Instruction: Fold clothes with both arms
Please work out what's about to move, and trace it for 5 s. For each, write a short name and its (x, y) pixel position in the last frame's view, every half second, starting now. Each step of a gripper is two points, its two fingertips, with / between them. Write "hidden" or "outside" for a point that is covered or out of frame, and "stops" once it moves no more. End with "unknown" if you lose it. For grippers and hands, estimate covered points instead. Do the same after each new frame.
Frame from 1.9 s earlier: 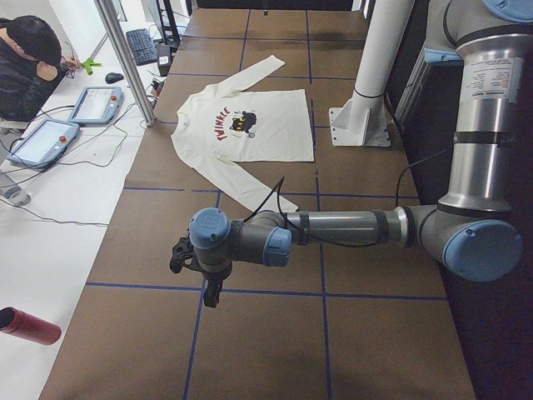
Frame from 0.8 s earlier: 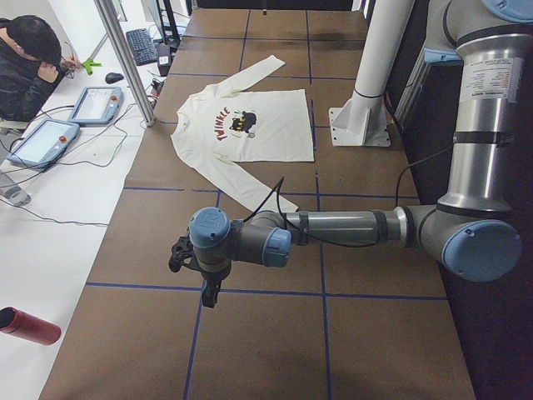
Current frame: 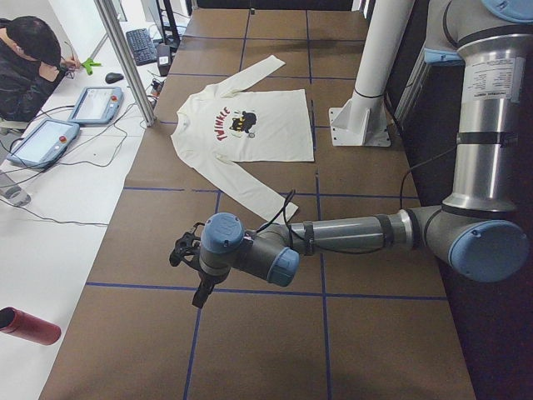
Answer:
robot's left gripper: (202, 300)/(217, 273) (167, 266)/(189, 244) (158, 251)/(182, 232) stops
robot's right gripper: (253, 15)/(251, 9) (243, 13)/(240, 6) (240, 17)/(238, 11) (247, 35)/(249, 31) (265, 47)/(268, 43) (269, 56)/(271, 53) (271, 56)/(273, 54) (271, 57)/(272, 55) (271, 56)/(271, 56) (269, 52)/(269, 52) (255, 48)/(255, 48)

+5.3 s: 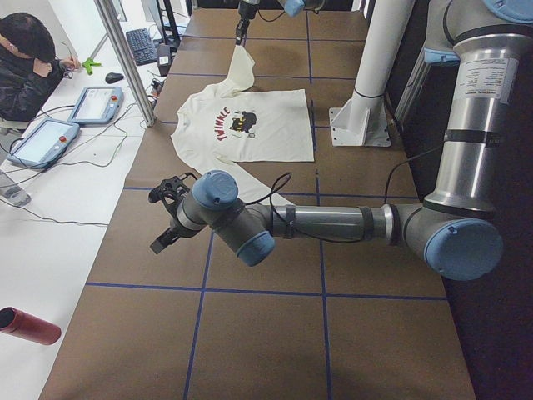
robot's left gripper: (159, 248)/(184, 229) (159, 250)/(184, 231) (161, 253)/(185, 234) (161, 254)/(185, 235) (162, 255)/(186, 236) (163, 246)/(186, 225) (205, 216)/(223, 197) (252, 204)/(267, 188) (280, 205)/(293, 190) (288, 210)/(297, 199) (290, 210)/(294, 205)
robot's right gripper: (240, 46)/(240, 46) (215, 48)/(215, 48) (219, 101)/(219, 101) (217, 125)/(217, 125) (210, 128)/(213, 122) (199, 108)/(207, 97) (199, 71)/(203, 60) (212, 46)/(211, 36) (229, 32)/(227, 24) (233, 31)/(231, 22) (233, 30)/(231, 22)

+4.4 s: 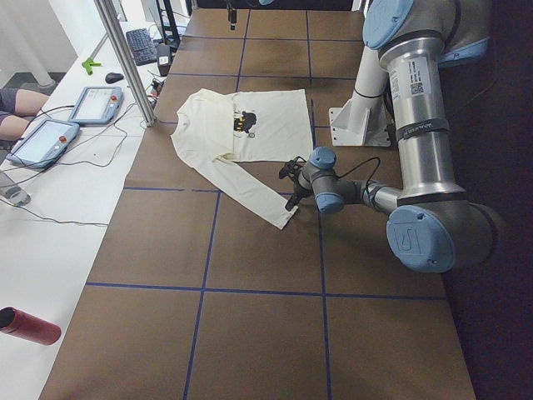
cream long-sleeved printed shirt: (239, 137) (239, 137) (239, 137) (239, 135) (240, 132) (240, 128) stops
robot's left gripper: (288, 210)/(298, 199) (289, 210)/(295, 204) (291, 209)/(291, 208) (264, 198)/(265, 198) (222, 159)/(223, 158) (201, 107)/(201, 107) (200, 77)/(200, 77) (218, 85)/(218, 85) (224, 81)/(225, 81) (225, 80)/(231, 72) (220, 80)/(229, 68)
robot's right gripper: (233, 31)/(230, 22) (233, 30)/(231, 22) (233, 31)/(231, 22) (236, 31)/(233, 22) (241, 24)/(238, 16) (244, 22)/(240, 14) (244, 20)/(241, 12) (244, 20)/(241, 12) (244, 20)/(241, 12) (243, 20)/(239, 12) (239, 26)/(235, 19)

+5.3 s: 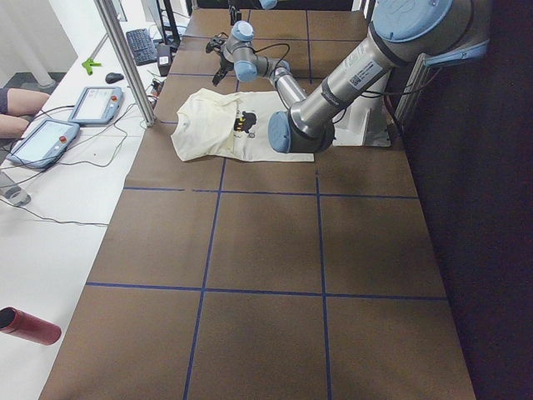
robot's left gripper: (212, 89)/(223, 77) (191, 111)/(207, 101) (191, 113)/(208, 104) (192, 109)/(210, 100) (194, 108)/(211, 99) (194, 109)/(211, 99) (194, 110)/(211, 100) (194, 113)/(211, 103) (196, 115)/(212, 104) (198, 118)/(214, 107) (214, 122)/(226, 108)
robot's right gripper: (234, 37)/(231, 30) (221, 65)/(220, 56) (217, 90)/(217, 81) (219, 108)/(220, 97) (225, 110)/(224, 100) (226, 109)/(224, 101) (223, 105)/(222, 101) (221, 95)/(221, 95) (221, 91)/(219, 88) (219, 89)/(214, 76) (226, 78)/(223, 68)

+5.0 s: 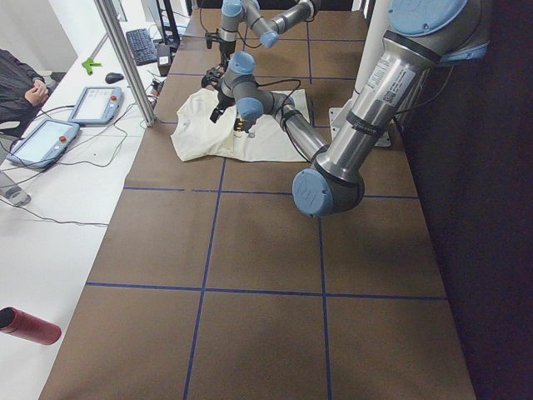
robot's left gripper: (214, 122)/(226, 108) (247, 128)/(252, 112) (273, 137)/(274, 122) (294, 142)/(293, 134) (304, 152)/(303, 143) (308, 160)/(307, 152) (313, 161)/(312, 154) stops
robot's right gripper: (225, 79)/(223, 68) (255, 68)/(258, 61) (279, 73)/(283, 69) (293, 79)/(299, 75) stops

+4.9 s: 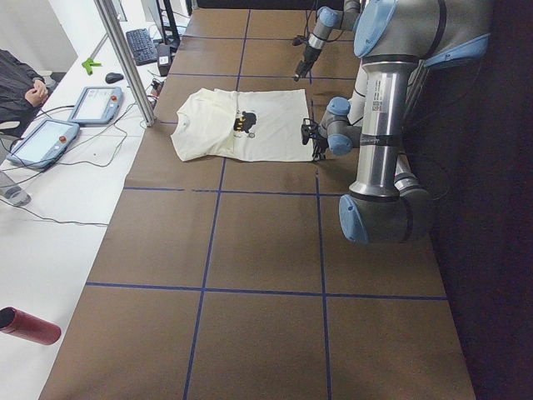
cream long-sleeved printed shirt: (242, 126) (242, 126) (242, 126) (242, 126) (242, 126) (242, 126) (242, 126) (242, 126) (242, 125) (251, 122) (264, 118)
robot's left gripper: (315, 161)/(314, 156) (315, 158)/(315, 157) (314, 153)/(314, 153) (313, 151)/(313, 151) (313, 150)/(313, 150) (312, 149)/(312, 149) (311, 149)/(311, 149) (311, 148)/(311, 148) (311, 148)/(311, 148) (317, 136)/(317, 136) (333, 107)/(333, 107)
robot's right gripper: (296, 81)/(303, 78) (296, 82)/(302, 78) (295, 82)/(302, 78) (296, 84)/(303, 80) (303, 88)/(308, 84) (303, 91)/(307, 87) (301, 91)/(304, 88) (300, 93)/(302, 91) (299, 91)/(299, 91) (300, 78)/(300, 78) (310, 46)/(310, 46)

